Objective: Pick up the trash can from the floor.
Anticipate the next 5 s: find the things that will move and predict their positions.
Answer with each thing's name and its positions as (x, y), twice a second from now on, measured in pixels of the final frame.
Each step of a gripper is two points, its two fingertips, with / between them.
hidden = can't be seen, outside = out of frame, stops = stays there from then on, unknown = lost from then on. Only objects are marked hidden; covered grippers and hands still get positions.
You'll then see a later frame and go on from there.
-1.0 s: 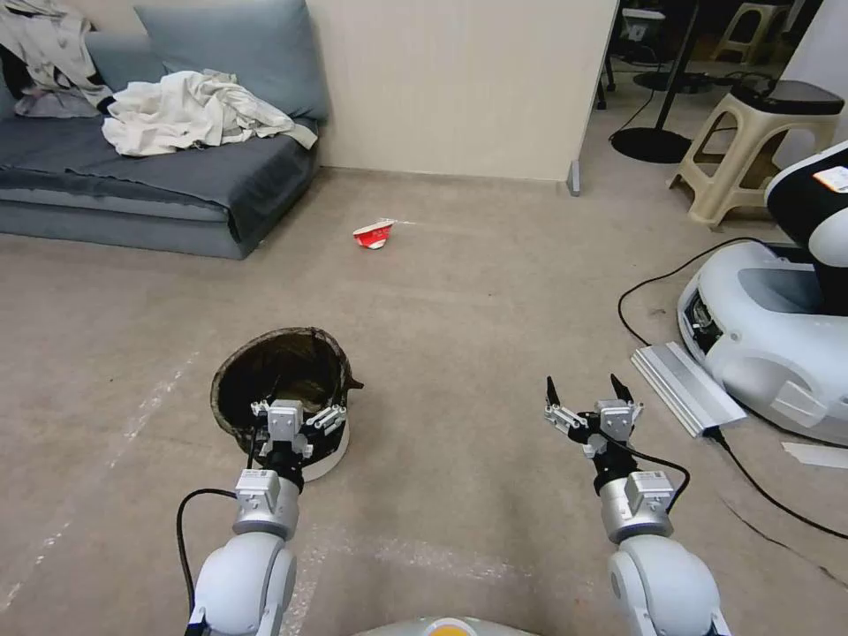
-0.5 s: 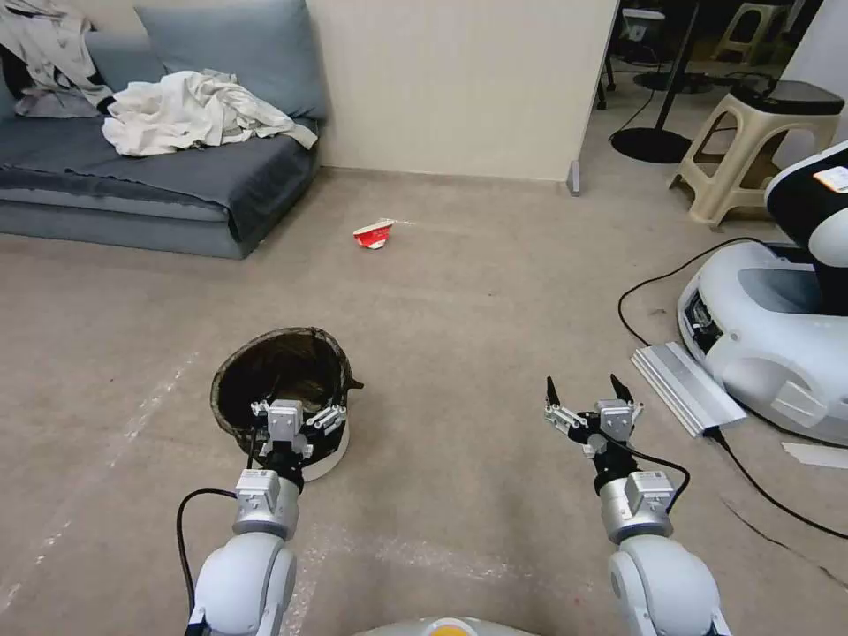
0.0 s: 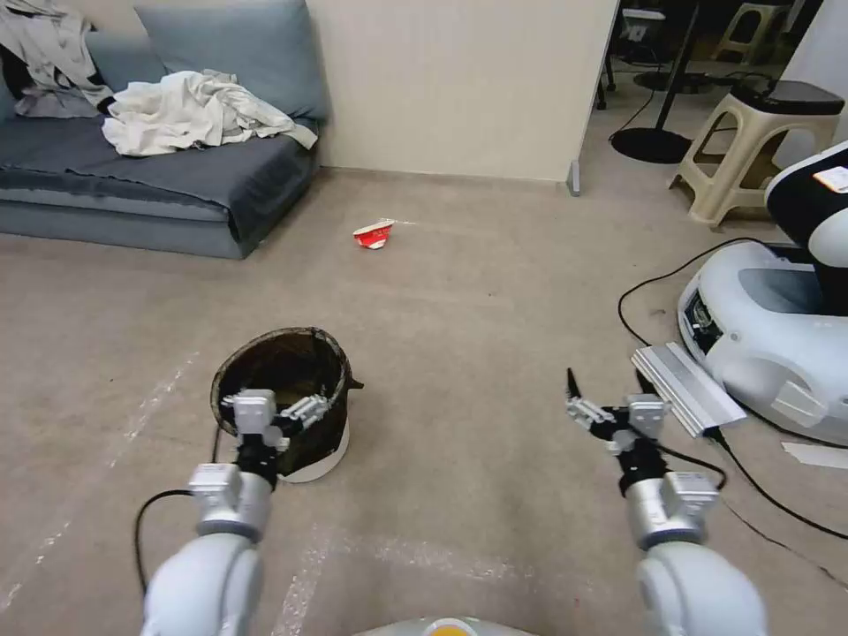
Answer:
trash can with black liner: (282, 403) (282, 403) (318, 394) (354, 384) (380, 380) (399, 378) (408, 376) (408, 382) (408, 395) (408, 406) (407, 411)
robot's left gripper: (260, 368)/(324, 368) (232, 353)/(302, 353) (230, 359)/(300, 358) (226, 360)/(296, 359) (223, 359)/(294, 358) (222, 360)/(293, 358) (219, 359)/(291, 357) (219, 358)/(291, 356) (220, 359)/(291, 357) (229, 359)/(297, 358) (297, 383)/(352, 377)
robot's right gripper: (637, 366)/(569, 364) (691, 342)/(612, 336) (684, 339)/(606, 335) (678, 339)/(602, 336) (677, 338)/(601, 335) (676, 339)/(600, 336) (674, 338)/(598, 336) (673, 338)/(597, 337) (671, 338)/(596, 337) (668, 339)/(594, 338) (676, 336)/(598, 337)

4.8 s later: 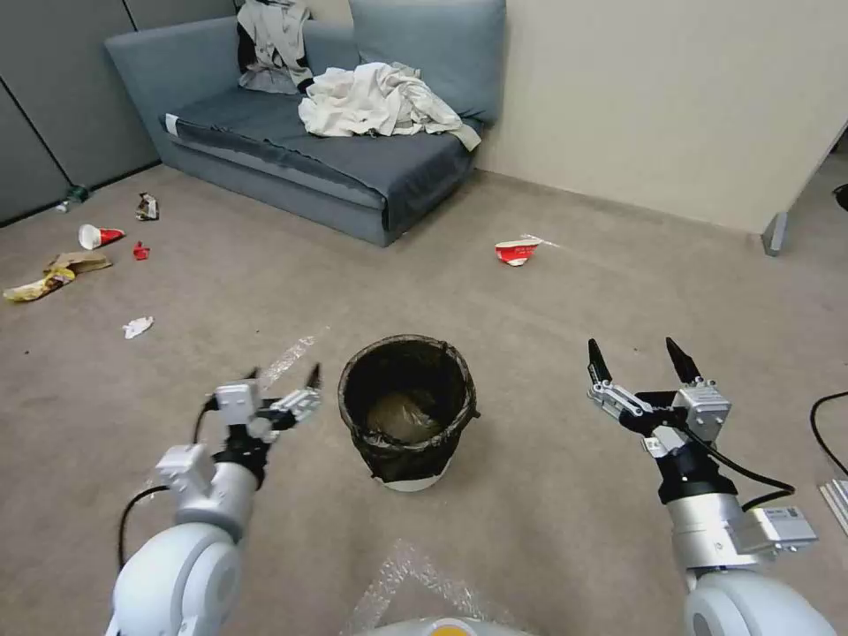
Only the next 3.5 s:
trash can with black liner: (407, 411) (407, 411) (407, 411) (407, 411) (395, 397) (384, 382) (376, 372) (379, 379)
robot's left gripper: (254, 367)/(316, 362) (317, 400)/(368, 392) (331, 409)/(374, 397) (346, 412)/(364, 407) (353, 401)/(354, 400) (323, 375)/(325, 375) (310, 368)/(312, 367) (311, 371)/(313, 370)
robot's right gripper: (671, 335)/(594, 336) (685, 339)/(605, 339) (696, 342)/(615, 340) (695, 345)/(615, 343) (695, 346)/(615, 343) (699, 339)/(616, 338) stops

